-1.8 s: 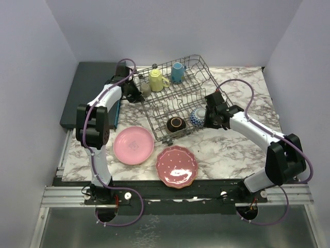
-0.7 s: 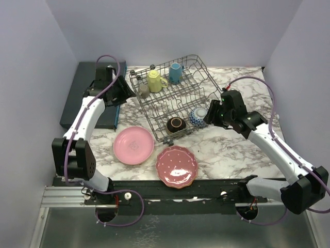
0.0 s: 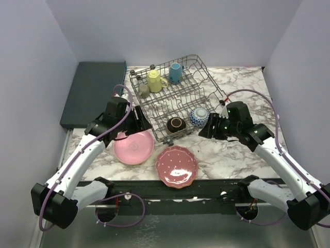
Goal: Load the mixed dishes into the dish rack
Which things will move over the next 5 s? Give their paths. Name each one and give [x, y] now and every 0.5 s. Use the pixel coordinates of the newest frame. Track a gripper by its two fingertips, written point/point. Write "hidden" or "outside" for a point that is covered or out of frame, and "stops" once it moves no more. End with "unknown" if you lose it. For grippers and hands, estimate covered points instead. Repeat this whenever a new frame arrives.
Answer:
robot's left gripper: [141, 128]/[151, 125] [149, 149]/[158, 147] [150, 162]/[159, 161] [155, 165]/[160, 164] [159, 165]/[160, 165] [158, 165]/[159, 165] [156, 165]/[157, 164] [155, 166]/[156, 165] [155, 167]/[156, 167] [155, 166]/[156, 166] [157, 165]/[159, 164]
robot's right gripper: [200, 134]/[208, 135] [198, 146]/[205, 147] [196, 147]/[202, 149] [194, 149]/[201, 151] [195, 150]/[201, 151] [194, 150]/[201, 151] [195, 150]/[201, 151] [195, 153]/[202, 154] [195, 155]/[201, 157] [192, 158]/[198, 159] [189, 159]/[194, 161]

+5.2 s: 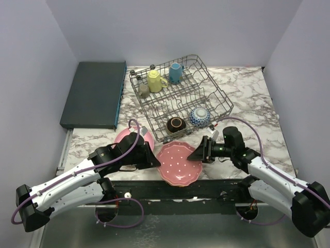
pink polka-dot plate: [179, 163] [180, 162] [181, 163] [183, 157] [188, 142] [192, 120] [194, 93] [197, 78] [200, 66] [202, 69] [202, 73]
robot's left gripper: [159, 164]/[160, 164] [160, 164]/[161, 164] [160, 164]/[161, 164] [160, 157]/[168, 157] [154, 141]/[168, 142] [141, 129]/[157, 130] [134, 124]/[150, 123] [130, 124]/[145, 121] [128, 124]/[143, 122] [127, 124]/[142, 121] [126, 124]/[141, 121]
robot's right gripper: [188, 158]/[192, 160] [190, 157]/[191, 158] [191, 158]/[192, 159] [193, 153]/[194, 153] [198, 137]/[201, 137] [204, 115]/[207, 115] [203, 87]/[206, 86] [206, 65]/[210, 65] [208, 60]/[212, 59] [207, 67]/[210, 65] [207, 69]/[210, 68]

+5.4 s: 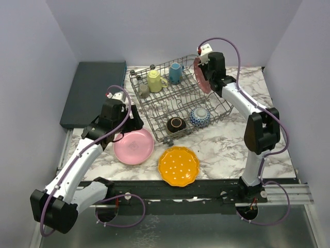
pink polka-dot plate: [203, 75] [201, 78] [200, 81] [201, 82] [201, 83] stops
robot's left gripper: [128, 125]/[142, 123] [127, 129]/[141, 127] [127, 129]/[141, 127] [127, 129]/[141, 127] [127, 129]/[141, 127] [127, 129]/[141, 127] [127, 129]/[141, 127] [127, 129]/[141, 127] [127, 129]/[141, 127] [131, 130]/[145, 129] [146, 141]/[159, 141]
robot's right gripper: [207, 70]/[210, 68] [205, 71]/[208, 69] [204, 76]/[207, 75] [206, 78]/[209, 77] [206, 79]/[209, 78] [204, 77]/[212, 76] [203, 73]/[214, 72] [207, 68]/[219, 67] [211, 69]/[226, 71] [213, 94]/[229, 96] [212, 117]/[226, 119]

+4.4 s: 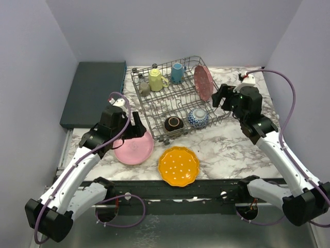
robot's left gripper: [131, 130]/[146, 129] [146, 141]/[159, 142] [148, 158]/[161, 157] [149, 168]/[162, 165] [154, 172]/[165, 168] [158, 169]/[166, 166] [162, 168]/[163, 167] [161, 168]/[162, 168] [158, 170]/[159, 170] [157, 171]/[158, 171] [157, 173]/[158, 172]
robot's right gripper: [214, 95]/[229, 96] [212, 117]/[226, 119] [207, 134]/[219, 137] [204, 138]/[216, 143] [203, 140]/[214, 145] [203, 141]/[214, 145] [203, 141]/[214, 145] [203, 141]/[214, 146] [202, 144]/[213, 148] [199, 150]/[209, 155] [197, 154]/[206, 159]

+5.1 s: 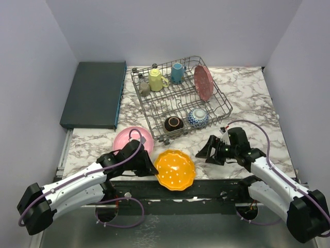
yellow polka-dot plate: [175, 170] [178, 166] [178, 165] [180, 163] [181, 161] [182, 160] [182, 159] [183, 157] [184, 155] [186, 150] [190, 138]
robot's left gripper: [157, 173]/[158, 172] [159, 169]/[160, 169] [160, 168]/[161, 167] [160, 167]/[161, 166] [161, 165]/[162, 165] [162, 165]/[163, 165] [163, 164]/[164, 163] [164, 162]/[165, 162] [164, 161]/[165, 161] [164, 157]/[169, 156] [160, 148]/[169, 147]
robot's right gripper: [197, 155]/[206, 160] [195, 159]/[203, 164] [193, 158]/[198, 163] [192, 156]/[195, 161] [192, 155]/[194, 158] [193, 156]/[194, 157] [194, 154]/[195, 155] [194, 151]/[195, 153] [194, 151]/[195, 152] [196, 145]/[197, 146] [200, 134]/[203, 135]

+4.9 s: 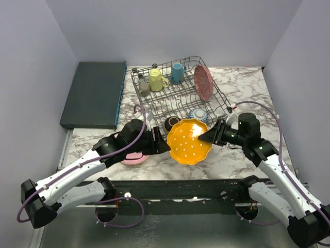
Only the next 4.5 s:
yellow polka-dot plate: [189, 142] [194, 121] [197, 101] [195, 91] [194, 86] [193, 82] [193, 82] [193, 82] [192, 83] [192, 85]
robot's left gripper: [161, 149]/[170, 148] [154, 143]/[165, 143] [148, 141]/[161, 143] [145, 142]/[158, 144] [142, 142]/[155, 144] stops
robot's right gripper: [199, 137]/[201, 138] [205, 116]/[208, 117] [207, 94]/[211, 94] [200, 85]/[204, 85] [198, 78]/[202, 77] [197, 75]/[201, 74] [197, 73]/[200, 72] [196, 73]/[199, 71] [195, 74]/[198, 73] [194, 77]/[197, 76]

